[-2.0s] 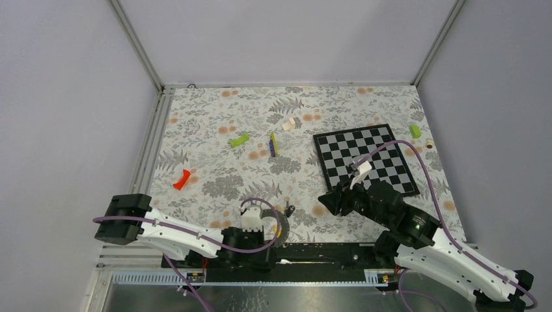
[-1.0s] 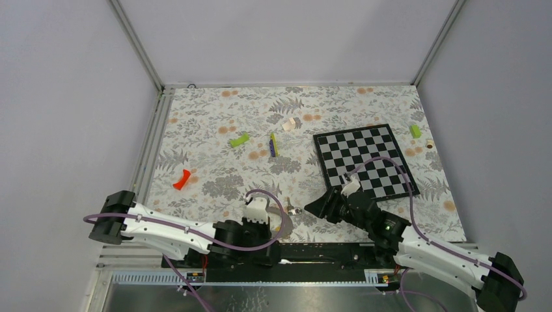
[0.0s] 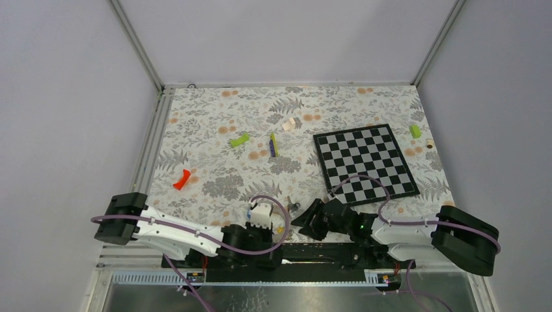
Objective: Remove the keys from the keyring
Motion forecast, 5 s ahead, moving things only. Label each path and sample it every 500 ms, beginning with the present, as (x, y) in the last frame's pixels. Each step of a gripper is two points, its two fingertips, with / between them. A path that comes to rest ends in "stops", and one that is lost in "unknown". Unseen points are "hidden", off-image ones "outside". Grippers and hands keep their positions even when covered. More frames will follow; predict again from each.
large flat metal keyring: (274, 224) (274, 224) (272, 221) (273, 207) (297, 165) (317, 141) (324, 140) (323, 144) (325, 148) (328, 149) (328, 151)
key with black tag: (293, 206) (292, 207) (291, 206) hidden (298, 201) (318, 180) (322, 176) (321, 184) stops
key with yellow tag: (279, 229) (279, 229) (276, 228) (281, 235) (315, 193) (342, 178) (342, 177) (344, 181) (345, 184) stops
robot's left gripper: (270, 239)/(271, 239) (272, 238)/(273, 238) (270, 237)/(271, 237) (268, 230)/(277, 231) (276, 206)/(294, 213) (284, 192)/(302, 209) (303, 185)/(320, 212) (306, 176)/(330, 204) (314, 181)/(334, 203) (318, 179)/(336, 196) (320, 177)/(335, 192)
robot's right gripper: (292, 222)/(299, 230) (283, 217)/(290, 225) (278, 218)/(278, 218) (282, 202)/(282, 202) (310, 164)/(311, 164) (332, 141)/(333, 141) (343, 140)/(343, 139) (342, 145)/(342, 144) (345, 147)/(345, 147) stops

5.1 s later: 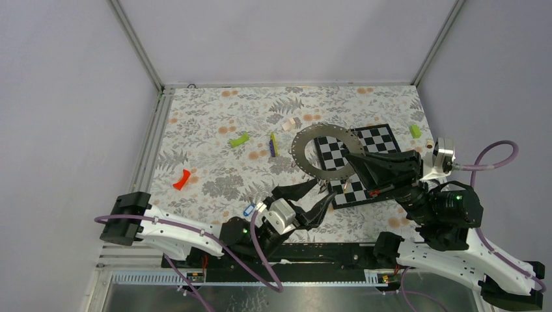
large flat metal keyring: (328, 152) (328, 153) (331, 153) (334, 154) (336, 160) (336, 167) (332, 177) (323, 190) (269, 228) (296, 224) (277, 215)
key with black tag: (323, 187) (327, 188) (328, 189) (328, 189) (327, 194) (324, 201) hidden hidden hidden hidden (282, 219)
key with yellow tag: (345, 185) (346, 188) (348, 188) (350, 189) (351, 193) (350, 200) (342, 207) (319, 219) (255, 252) (293, 248) (270, 228)
robot's left gripper: (322, 178)/(336, 191) (329, 183)/(335, 190) (331, 186)/(332, 188) (332, 190)/(332, 190) (329, 193)/(329, 193) (325, 200)/(325, 201) (313, 206)/(313, 207) (300, 207)/(300, 208) (286, 213)/(287, 214) (291, 212)/(291, 213) (297, 207)/(298, 208)
robot's right gripper: (347, 150)/(347, 150) (348, 151)/(348, 151) (349, 152)/(349, 151) (353, 153)/(353, 153) (357, 156)/(357, 155) (354, 166)/(354, 165) (348, 176)/(348, 175) (349, 180)/(351, 175) (362, 172)/(370, 164) (324, 204)/(327, 189) (314, 213)/(314, 206)

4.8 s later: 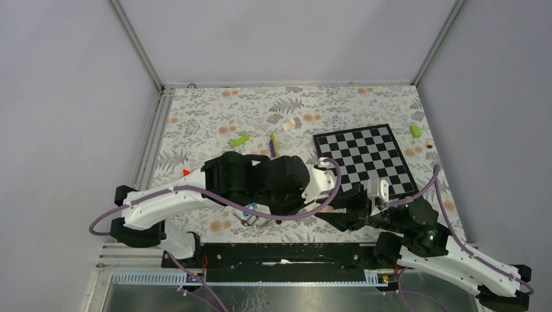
large flat metal keyring: (263, 211) (299, 220) (312, 214) (289, 214) (307, 216) (311, 219) (300, 219) (301, 214) (306, 207) (308, 210) (303, 206)
key with black tag: (279, 220) (286, 217) (287, 212) (288, 210) (289, 210) (289, 209) (289, 209) (290, 207) (295, 204) (298, 202) (299, 201)
key with yellow tag: (244, 221) (309, 239) (325, 233) (282, 233) (294, 227) (299, 217) (310, 236) (284, 227) (296, 222) (307, 233) (294, 223)
robot's left gripper: (296, 211)/(296, 212) (303, 205)/(303, 205) (305, 203)/(305, 204) (305, 202)/(305, 202) (306, 202)/(306, 202) (305, 201)/(306, 202) (307, 201)/(307, 202) (307, 201)/(307, 201) (309, 195)/(310, 195) stops
robot's right gripper: (314, 212)/(316, 201) (311, 216)/(311, 211) (310, 217)/(309, 213) (308, 215)/(308, 210) (306, 211)/(306, 207) (307, 208)/(308, 204) (307, 211)/(308, 201) (313, 214)/(316, 199) (314, 205)/(316, 196) stops

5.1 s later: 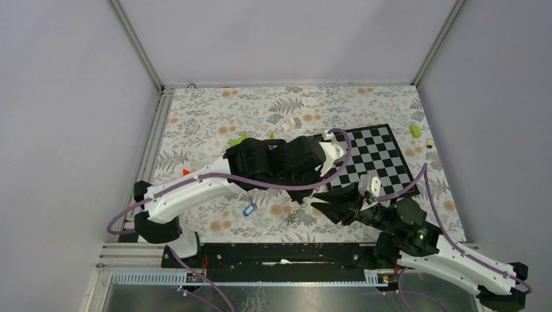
large flat metal keyring: (302, 205) (305, 200) (308, 207) (311, 203) (311, 202) (313, 203) (316, 203) (317, 195) (321, 197) (322, 205) (315, 205)
key with yellow tag: (291, 220) (292, 211) (296, 231) (309, 223) (301, 224) (304, 228) (316, 224) (308, 218) (306, 217) (316, 230) (317, 232)
robot's right gripper: (311, 202)/(313, 195) (309, 198)/(310, 195) (311, 194)/(311, 192) (311, 193)/(311, 192) (312, 194)/(312, 194) (316, 191)/(316, 191) (319, 188)/(319, 188) (322, 186)/(322, 186) (324, 186)/(324, 186) (325, 191)/(325, 191) (328, 195)/(329, 193)

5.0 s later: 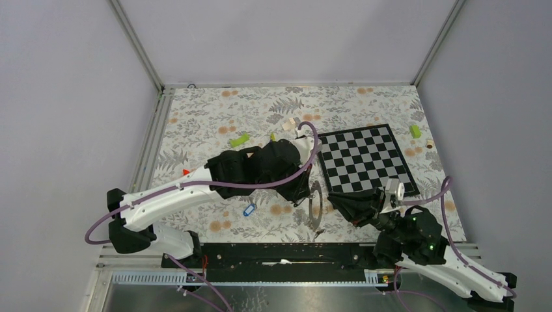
large flat metal keyring: (315, 205) (304, 205) (296, 208) (292, 202) (302, 197) (299, 203) (297, 204) (302, 202) stops
key with yellow tag: (317, 232) (305, 226) (299, 229) (283, 231) (286, 209) hidden (284, 229) (292, 226) hidden hidden hidden
robot's left gripper: (309, 193)/(310, 193) (300, 193)/(301, 193) (298, 194)/(298, 195) (293, 190)/(294, 190) (294, 186)/(294, 187) (296, 192)/(296, 193) (296, 194)/(296, 194) (301, 196)/(301, 196) (303, 193)/(303, 193) stops
robot's right gripper: (328, 195)/(329, 193) (326, 196)/(328, 192) (318, 206)/(322, 195) (321, 204)/(326, 191) (318, 206)/(323, 193) (318, 206)/(323, 193) (319, 206)/(324, 192) (308, 203)/(310, 194) (302, 201)/(303, 197) (301, 198)/(301, 196) (302, 192)/(302, 192)

